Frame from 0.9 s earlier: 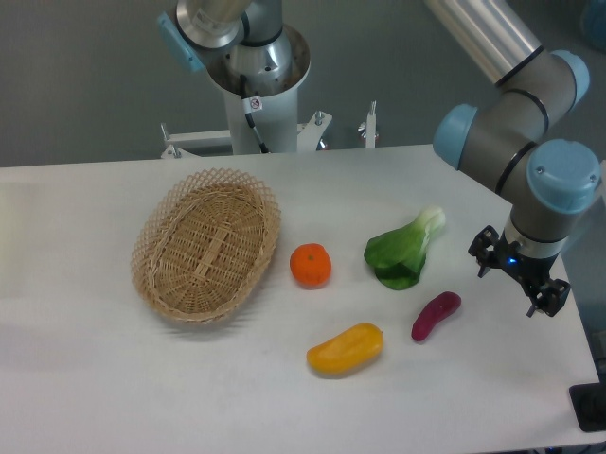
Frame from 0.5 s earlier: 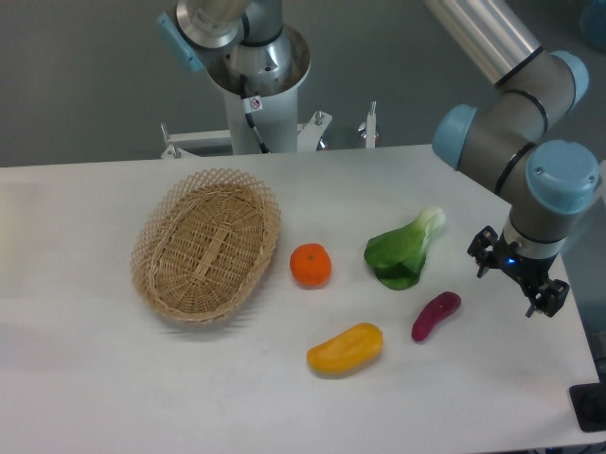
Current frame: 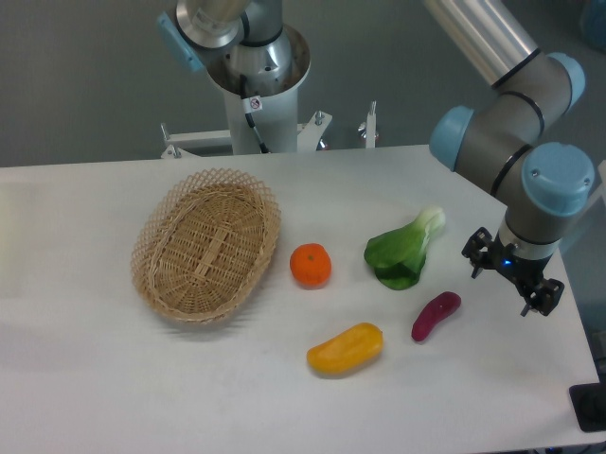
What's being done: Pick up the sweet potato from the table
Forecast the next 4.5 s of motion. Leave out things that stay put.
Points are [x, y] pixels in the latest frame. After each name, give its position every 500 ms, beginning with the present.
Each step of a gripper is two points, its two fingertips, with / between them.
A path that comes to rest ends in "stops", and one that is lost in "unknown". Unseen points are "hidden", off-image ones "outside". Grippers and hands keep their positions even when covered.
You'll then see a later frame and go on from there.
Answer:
purple sweet potato: [436, 315] [436, 315] [436, 315] [436, 315] [434, 315] [434, 314] [447, 313] [471, 306] [495, 300] [512, 297]
gripper: [527, 309]/[481, 275] [495, 316]/[447, 288] [464, 329]/[420, 299] [449, 332]/[409, 303] [438, 331]/[410, 310] [433, 326]/[419, 316] [448, 328]/[434, 317] [467, 318]/[452, 307] [505, 313]/[489, 302] [517, 310]/[500, 298]

